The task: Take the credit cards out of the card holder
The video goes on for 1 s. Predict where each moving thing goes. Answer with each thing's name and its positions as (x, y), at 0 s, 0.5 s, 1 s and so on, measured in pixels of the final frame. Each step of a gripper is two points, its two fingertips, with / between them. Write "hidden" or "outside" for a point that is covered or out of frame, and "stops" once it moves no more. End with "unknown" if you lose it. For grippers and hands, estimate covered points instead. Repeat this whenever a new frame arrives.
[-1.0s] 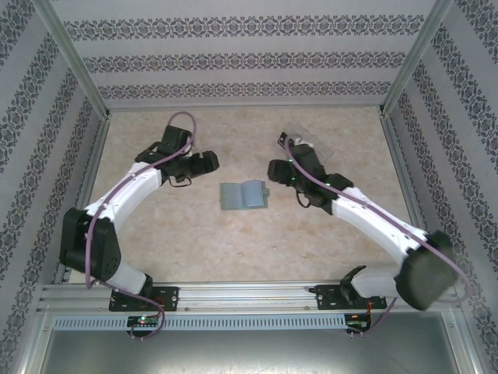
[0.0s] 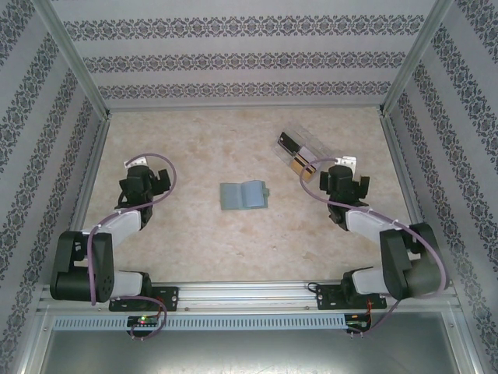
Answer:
robot's left gripper: (133, 179)/(160, 173) (144, 174)/(171, 173) (149, 177)/(175, 177)
robot's right gripper: (332, 173)/(360, 177) (325, 167)/(353, 169) (322, 169)/(349, 169)

